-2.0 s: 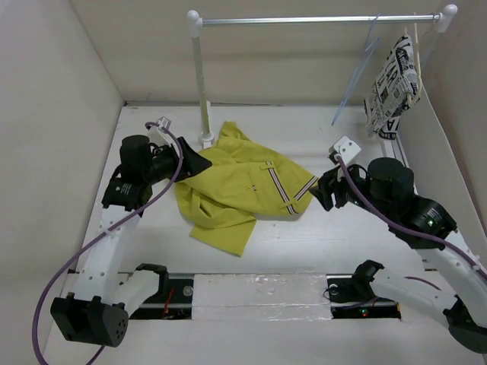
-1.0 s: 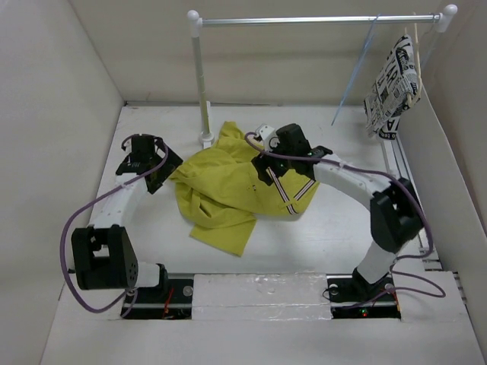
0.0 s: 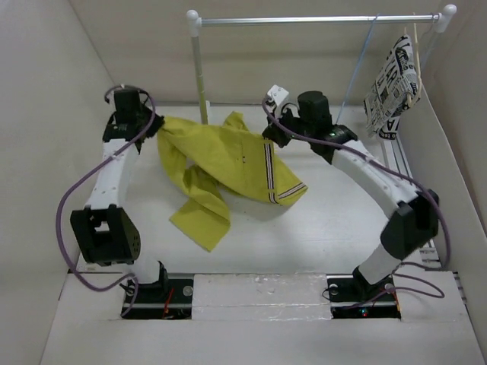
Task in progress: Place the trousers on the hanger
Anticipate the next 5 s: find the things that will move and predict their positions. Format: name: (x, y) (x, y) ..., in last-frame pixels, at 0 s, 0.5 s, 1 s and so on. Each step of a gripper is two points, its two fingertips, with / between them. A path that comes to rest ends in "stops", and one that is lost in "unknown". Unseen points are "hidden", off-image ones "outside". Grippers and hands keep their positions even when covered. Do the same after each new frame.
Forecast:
yellow-green trousers: (224, 169) (203, 176) (215, 215) (215, 216) (215, 216) (224, 213) (288, 204) (290, 205) (290, 205) (285, 201) (281, 198)
robot's left gripper: (161, 122)/(162, 120) (120, 173)/(133, 154) (143, 157)/(161, 144) (185, 173)/(203, 161) (183, 169)/(202, 158) (172, 159)/(193, 149) (199, 146)/(223, 141) (230, 154)/(250, 146) (260, 146)/(267, 143) (236, 136)/(237, 135) (180, 114)/(183, 113)
robot's right gripper: (262, 134)/(262, 134) (271, 243)/(271, 242) (282, 208)/(295, 197) (272, 197)/(287, 196) (276, 194)/(294, 194) (285, 192)/(285, 192) (364, 181)/(364, 181) (360, 189)/(360, 189) (354, 194)/(354, 194) (365, 188)/(365, 188) (375, 184)/(375, 184)

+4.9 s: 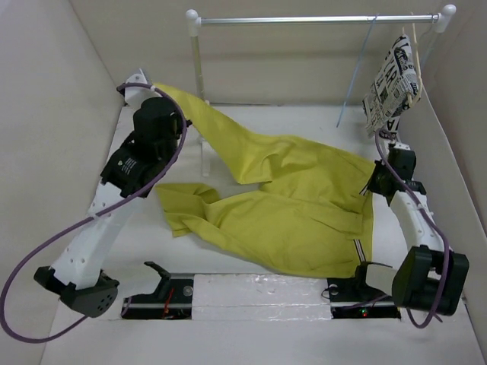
yellow-green trousers: (280, 198) (288, 201) (283, 200) (273, 198) (272, 198) (274, 196) (275, 193) (275, 193) (275, 193) (268, 193) (268, 195)
robot's left gripper: (179, 110)/(182, 108) (164, 157)/(166, 156) (162, 125)/(164, 124) (123, 176)/(131, 169) (190, 165)/(203, 159) (177, 203)/(191, 192) (171, 219)/(184, 205) (175, 214)/(183, 206) (176, 197)/(177, 196) (170, 162)/(176, 159) (147, 188)/(169, 176)
robot's right gripper: (374, 185)/(374, 185) (380, 175)/(391, 180) (332, 183)/(347, 184) (331, 199)/(347, 200) (362, 197)/(380, 205) (370, 196)/(370, 196) (351, 172)/(355, 173) (251, 232)/(258, 217) (234, 236)/(235, 236) (243, 240)/(243, 240) (250, 250)/(250, 250)

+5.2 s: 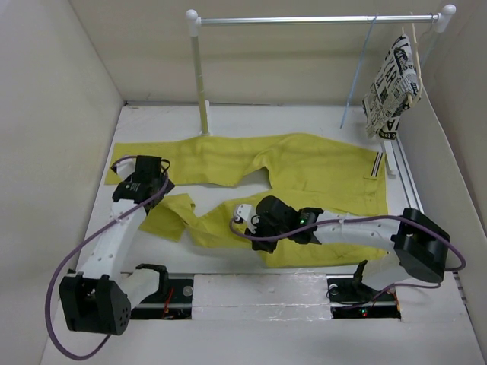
yellow-green trousers: (268, 196) (266, 195) (264, 195) (263, 195) (263, 195) (263, 195) (263, 195) (264, 196) (274, 196) (282, 194) (282, 194)
robot's left gripper: (141, 208)/(163, 189) (159, 207)/(160, 206) (130, 176)/(132, 175) (134, 182)/(136, 181) (129, 177)/(150, 168) (175, 165)/(179, 164) (227, 188)/(244, 190) (242, 199)/(259, 201) (222, 194)/(242, 194) (148, 204)/(160, 193) (115, 230)/(119, 216)
robot's right gripper: (253, 248)/(253, 248) (253, 248)/(253, 248) (247, 252)/(247, 252) (241, 264)/(241, 258) (263, 232)/(263, 232) (340, 181)/(356, 183) (377, 183)/(394, 193) (377, 189)/(377, 189) (409, 169)/(414, 172) (341, 176)/(341, 176) (293, 225)/(295, 224)

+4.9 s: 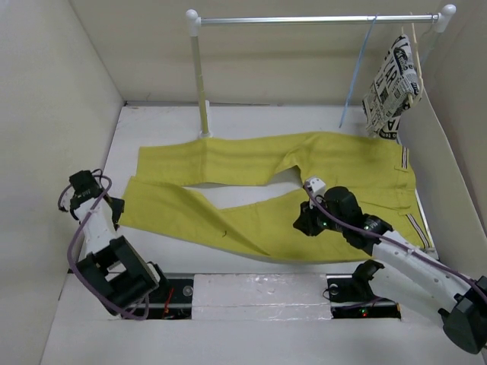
robot's left gripper: (117, 225)/(120, 213) (118, 233)/(122, 219) (120, 221)/(120, 219) (127, 194)/(128, 192) (105, 181)/(107, 179) (120, 172)/(122, 171) (126, 158)/(128, 156) (135, 158)/(137, 157) (137, 160)/(140, 159) (130, 162)/(132, 161) (134, 159)/(136, 158)
robot's right gripper: (294, 224)/(296, 222) (290, 221)/(292, 219) (289, 218)/(291, 217) (311, 213)/(319, 210) (315, 216)/(325, 214) (295, 196)/(295, 196) (395, 218)/(406, 234) (419, 248)/(425, 262) (421, 241)/(427, 253) (421, 246)/(421, 246) (433, 215)/(433, 215)

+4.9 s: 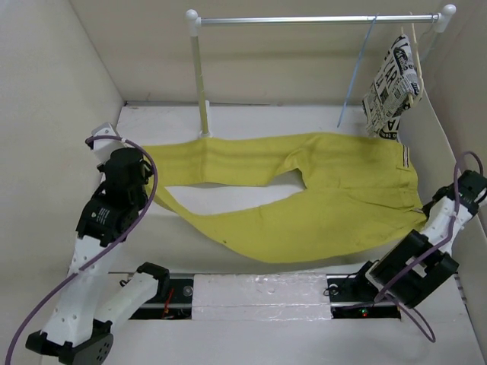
yellow-green trousers: (285, 194) (285, 175) (280, 163) (280, 163) (280, 163) (280, 163) (280, 165) (283, 184) (277, 190) stops
robot's left gripper: (133, 161)/(135, 160) (120, 168)/(122, 167) (119, 127)/(121, 125) (128, 161)/(147, 150) (151, 191)/(163, 180) (157, 183)/(161, 179) (151, 180)/(153, 178) (134, 190)/(135, 189) (120, 200)/(133, 188) (110, 204)/(120, 193) (122, 192)/(124, 191)
robot's right gripper: (432, 221)/(432, 221) (423, 165)/(423, 165) (405, 130)/(406, 130) (395, 135)/(406, 148) (394, 169)/(394, 170) (377, 179)/(384, 189) (383, 181)/(383, 181) (393, 195)/(393, 195) (376, 178)/(387, 186) (314, 190)/(324, 188) (299, 192)/(308, 190)

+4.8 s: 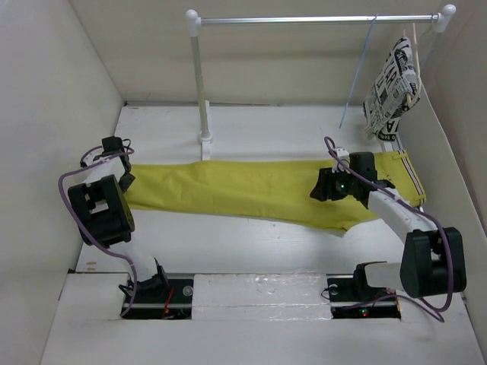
robot's left gripper: (115, 201)/(123, 190) (122, 186)/(124, 184) (102, 188)/(111, 179) (121, 177)/(131, 169) (129, 175)/(135, 170) (135, 171)/(136, 170) (133, 169)/(134, 168) (134, 173)/(138, 170) (131, 175)/(137, 170) (134, 172)/(137, 169) (134, 173)/(136, 171)
robot's right gripper: (310, 195)/(320, 193) (293, 196)/(301, 193) (288, 200)/(297, 196) (289, 187)/(289, 187) (268, 190)/(271, 186) (264, 203)/(268, 198) (270, 197)/(275, 193) (271, 195)/(276, 191) (271, 199)/(275, 195) (270, 200)/(275, 196) (273, 197)/(278, 193)

